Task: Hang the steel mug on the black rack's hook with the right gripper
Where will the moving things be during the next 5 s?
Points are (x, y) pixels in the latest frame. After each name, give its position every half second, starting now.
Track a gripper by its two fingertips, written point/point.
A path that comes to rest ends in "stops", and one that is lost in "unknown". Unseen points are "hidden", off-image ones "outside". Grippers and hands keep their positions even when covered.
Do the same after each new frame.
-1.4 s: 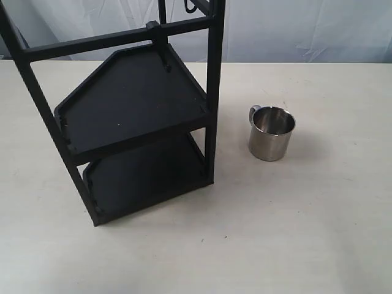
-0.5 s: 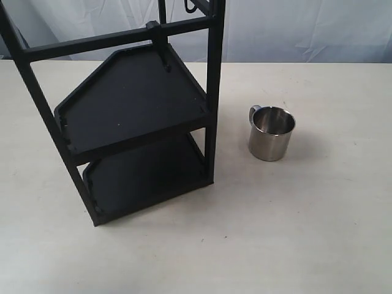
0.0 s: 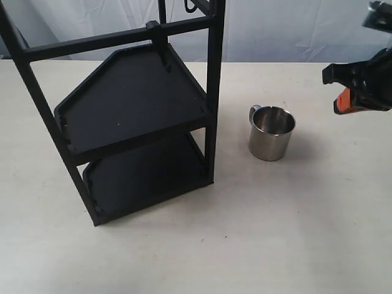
steel mug: (271, 133) (271, 131) (272, 129) (273, 127) (261, 121) (249, 115) (232, 111) (209, 110) (188, 109) (185, 113) (184, 114)
robot's right gripper: (336, 106)/(336, 106) (299, 110)/(325, 119) (286, 113)/(307, 117) (290, 130)/(292, 131) (300, 134)/(302, 134) (280, 154)/(281, 154) (235, 110)/(236, 112) (204, 118)/(205, 119) (198, 121)/(199, 122) (194, 133)/(195, 134) (194, 132)/(195, 134)

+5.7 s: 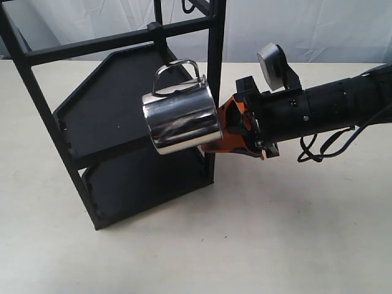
robot's right gripper: (194, 129)/(206, 144) (196, 127)/(210, 143) (208, 122)/(221, 139) (212, 114)/(225, 130) (236, 110)/(251, 124) (275, 113)/(295, 118) (308, 72)/(335, 70) outside outside stops

